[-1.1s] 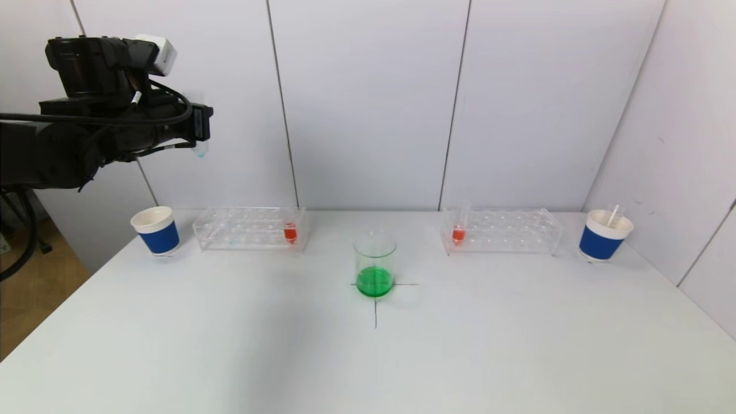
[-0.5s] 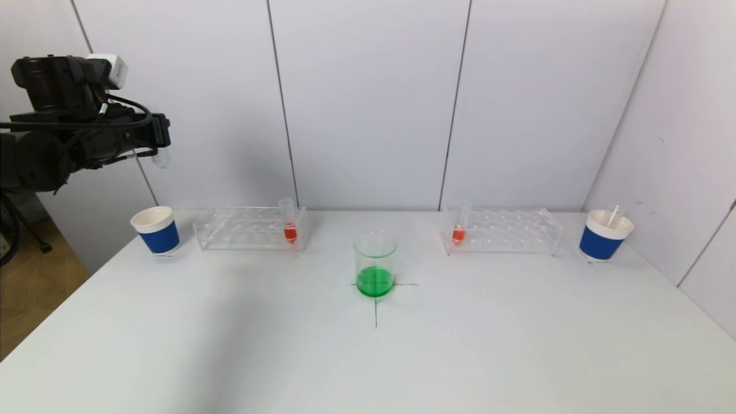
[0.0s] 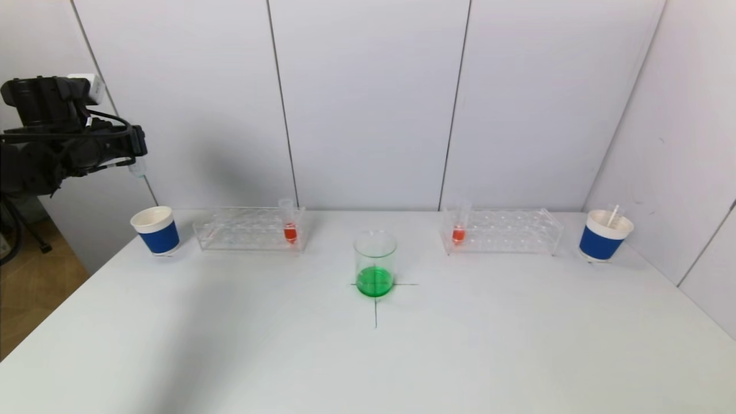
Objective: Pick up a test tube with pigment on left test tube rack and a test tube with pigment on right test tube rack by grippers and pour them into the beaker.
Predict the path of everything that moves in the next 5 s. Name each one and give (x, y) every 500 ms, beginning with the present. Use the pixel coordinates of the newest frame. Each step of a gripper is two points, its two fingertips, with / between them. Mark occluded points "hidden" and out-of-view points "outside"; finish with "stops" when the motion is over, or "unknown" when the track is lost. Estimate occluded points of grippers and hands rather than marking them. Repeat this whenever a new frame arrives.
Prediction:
clear emptied test tube: (132, 146) (130, 158) (136, 169) (141, 180) (146, 192) (150, 203) (150, 205) (151, 208) (153, 215) (155, 224) (155, 224)
robot's left gripper: (122, 130)/(134, 129) (121, 144)/(133, 143) (129, 155)/(140, 154) (134, 168)/(146, 167) (140, 178)/(151, 177) (143, 188)/(154, 187) (142, 192)/(153, 191) (143, 193)/(153, 191) (135, 193)/(160, 190) (125, 194)/(170, 188) (123, 180)/(169, 174)

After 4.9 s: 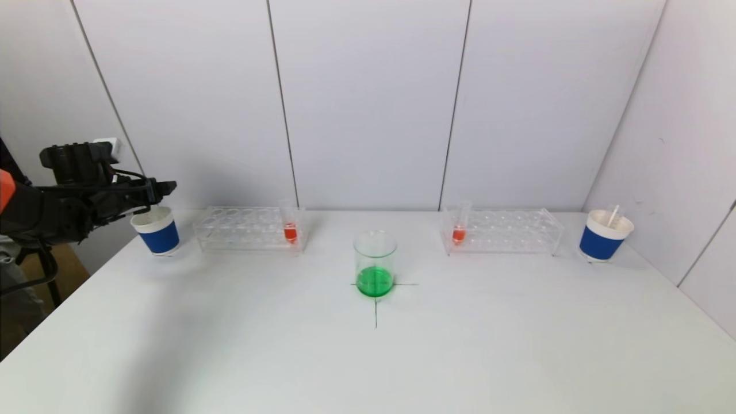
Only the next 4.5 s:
robot's left gripper: (123, 185)/(169, 179) (145, 148)/(194, 143) (113, 132)/(176, 129) outside/(54, 181) outside outside outside stops

